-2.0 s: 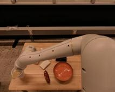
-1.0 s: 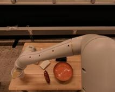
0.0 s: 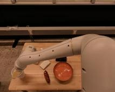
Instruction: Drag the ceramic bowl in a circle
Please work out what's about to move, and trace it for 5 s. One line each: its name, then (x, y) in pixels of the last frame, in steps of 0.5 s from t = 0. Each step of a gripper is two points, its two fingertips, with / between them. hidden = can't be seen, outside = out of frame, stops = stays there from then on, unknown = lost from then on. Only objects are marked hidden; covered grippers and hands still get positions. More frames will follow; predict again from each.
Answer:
orange ceramic bowl: (63, 71) (63, 71) (63, 71) (63, 71) (63, 71) (63, 71) (63, 71) (63, 71) (67, 76) (72, 76) (72, 70)
robot's right gripper: (13, 79)/(17, 63) (22, 76)/(27, 61) (38, 74)/(42, 60) (53, 70)/(57, 58) (59, 70)/(64, 59) (64, 70)/(70, 61) (67, 71)/(73, 62) (68, 71)/(73, 65) (72, 71)/(73, 70) (78, 68)/(78, 68) (78, 62)/(78, 62)

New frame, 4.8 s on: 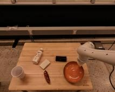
orange ceramic bowl: (74, 72) (69, 66) (62, 65) (56, 65) (56, 65) (57, 72) (57, 80) (65, 81) (71, 77) (70, 73) (70, 69)
black rectangular block: (61, 59) (61, 59) (60, 57) (59, 56) stops
dark red pepper: (47, 77) (47, 77) (47, 77) (47, 77) (47, 77) (45, 79) (43, 82) (42, 83) stops
robot's right gripper: (79, 65)/(80, 64) (74, 60)/(74, 60) (63, 59)/(64, 58) (60, 59)/(60, 59) (60, 60)/(60, 59) (58, 64)/(58, 64) (58, 72)/(59, 71) (70, 72)/(71, 72) (77, 68)/(78, 67) (72, 67)/(76, 60) (67, 66)/(72, 56)

